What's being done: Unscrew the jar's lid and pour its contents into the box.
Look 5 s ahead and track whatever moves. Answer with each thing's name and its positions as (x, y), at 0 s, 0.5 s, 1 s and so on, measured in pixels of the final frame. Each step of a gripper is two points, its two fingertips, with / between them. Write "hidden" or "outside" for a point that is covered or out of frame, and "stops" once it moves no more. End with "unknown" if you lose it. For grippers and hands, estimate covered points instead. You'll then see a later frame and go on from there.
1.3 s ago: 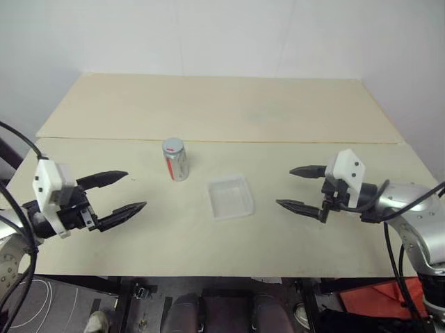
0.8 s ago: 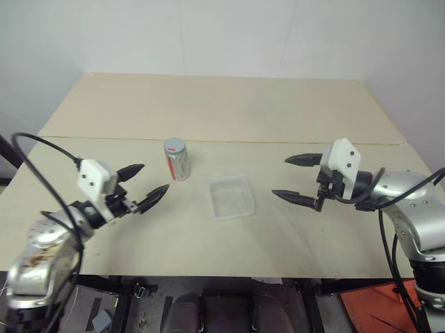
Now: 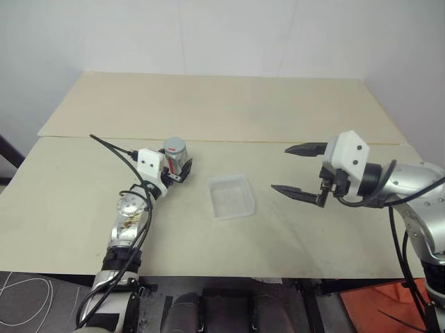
silver jar with red stripe: (178, 162) (182, 153) (197, 152) (207, 157) (204, 173) (200, 177) (195, 169) (191, 170) (188, 169) (193, 167) (191, 166)
grey lid with red mark: (175, 146) (178, 138) (194, 135) (204, 139) (204, 153) (200, 157) (194, 149) (189, 151) (186, 150) (191, 147) (189, 147)
left gripper: (169, 147)/(193, 157) (181, 141)/(199, 150) (207, 143)/(213, 158) (222, 148)/(224, 167) (221, 163)/(223, 185) (217, 167)/(219, 190) (212, 157)/(216, 179) (210, 159)/(212, 180) (210, 160)/(209, 179) (212, 157)/(214, 177) (211, 156)/(212, 176)
right gripper: (284, 151)/(270, 185) (265, 139)/(251, 175) (224, 123)/(210, 159) (202, 124)/(190, 153) (194, 142)/(196, 170) (188, 141)/(189, 173) (187, 126)/(171, 160) (209, 123)/(195, 152) (226, 118)/(216, 151) (179, 126)/(164, 158) (204, 128)/(192, 160)

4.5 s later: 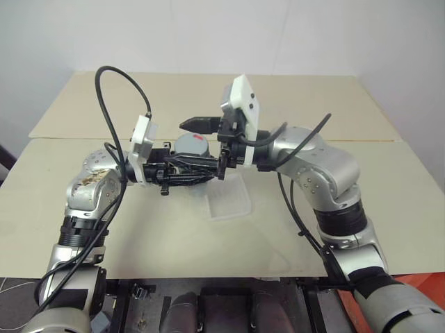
silver jar with red stripe: (193, 167) (191, 166) (191, 165) (191, 166) (189, 165) (186, 163) (186, 155) (211, 151) (226, 147) (203, 133) (179, 159)
grey lid with red mark: (191, 147) (189, 147) (189, 146) (189, 147) (222, 147) (272, 165) (282, 196) (287, 198) stops
left gripper: (212, 157)/(214, 177) (211, 156)/(212, 176) (211, 157)/(211, 176) (211, 157)/(211, 177) (209, 157)/(209, 176) (204, 155)/(206, 173) (197, 145)/(206, 160) (224, 149)/(231, 155) (240, 148)/(246, 147) (208, 122)/(218, 132) (174, 145)/(192, 154)
right gripper: (179, 126)/(164, 158) (204, 128)/(192, 160) (201, 129)/(190, 163) (188, 132)/(179, 163) (219, 137)/(210, 156) (269, 159)/(260, 168) (284, 189)/(273, 200) (279, 176)/(267, 195) (275, 168)/(263, 192) (273, 166)/(262, 191) (275, 160)/(261, 183)

